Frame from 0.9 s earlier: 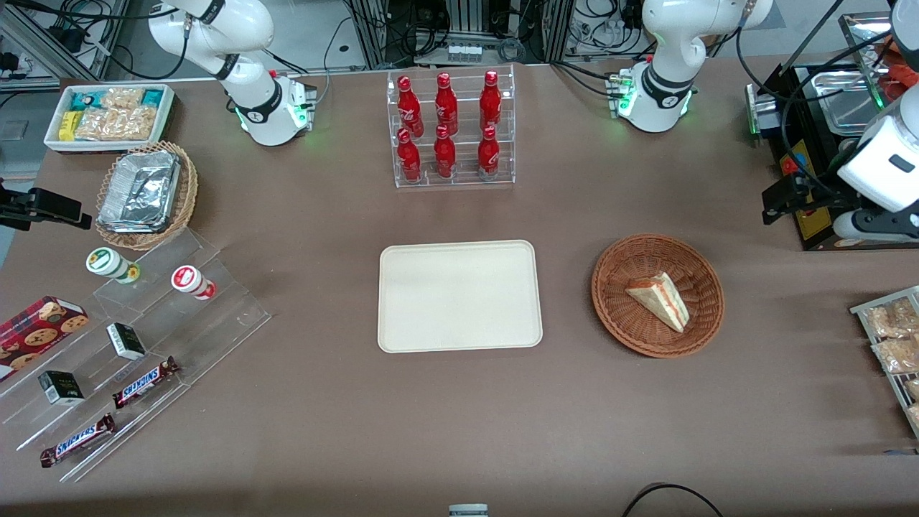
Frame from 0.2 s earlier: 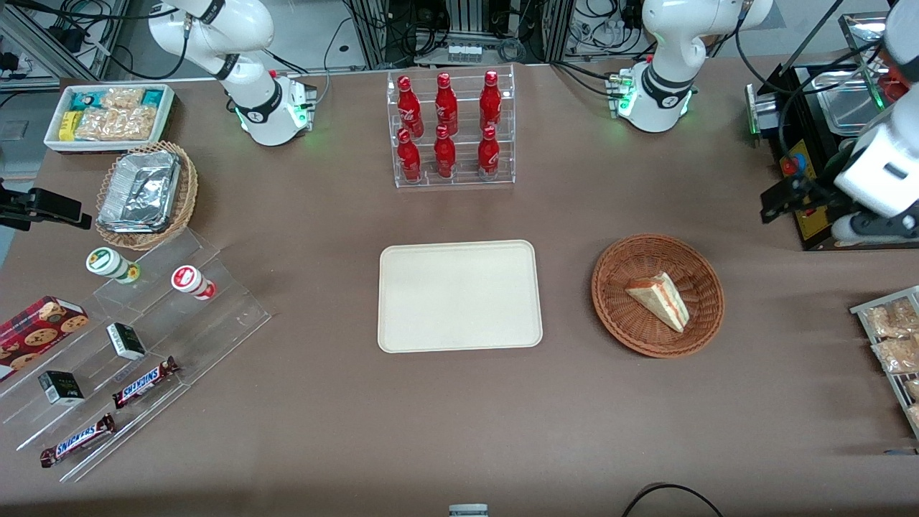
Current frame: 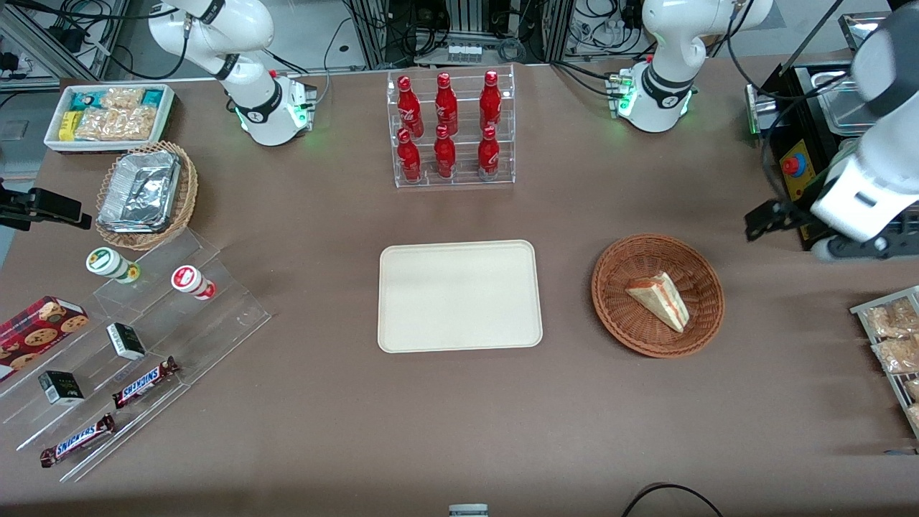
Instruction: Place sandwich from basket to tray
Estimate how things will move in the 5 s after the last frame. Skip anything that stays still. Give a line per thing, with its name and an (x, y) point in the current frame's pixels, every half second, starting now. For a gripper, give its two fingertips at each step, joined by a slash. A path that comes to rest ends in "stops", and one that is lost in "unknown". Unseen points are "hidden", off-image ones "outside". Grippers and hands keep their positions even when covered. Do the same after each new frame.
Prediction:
triangular sandwich: (659, 300) (659, 300) (659, 300) (660, 301) (668, 308) (633, 309) (545, 302) (502, 300) (477, 299) (461, 299) (461, 299)
gripper: (751, 235)/(807, 232) (689, 280)/(727, 260) (659, 287)/(687, 261) (646, 296)/(671, 273) (655, 297)/(664, 289) (654, 294)/(659, 290) (538, 272)/(545, 270) (458, 272)/(465, 271) (459, 279)/(465, 279) (445, 281)/(471, 281) (467, 269)/(513, 263)

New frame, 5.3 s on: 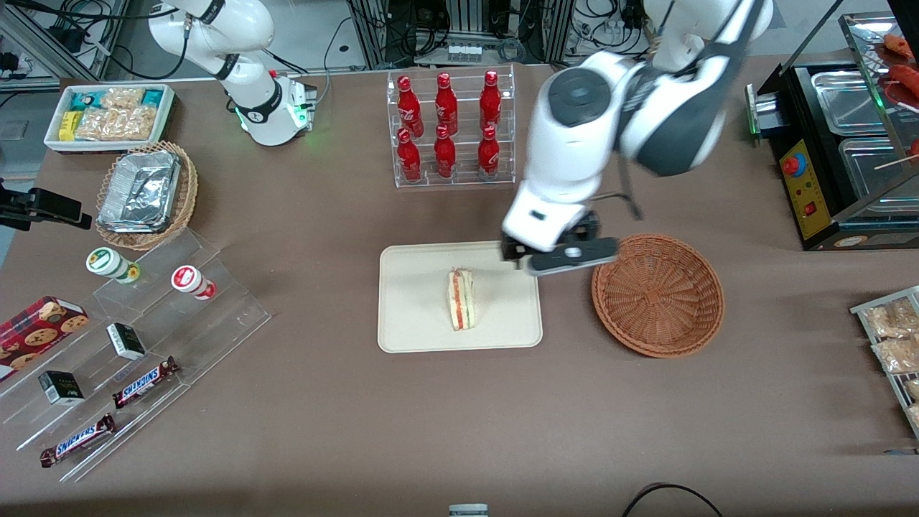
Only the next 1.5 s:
gripper: (519, 265)/(569, 255) (653, 249)/(709, 242) (769, 220)/(830, 216) (775, 216)/(837, 214)

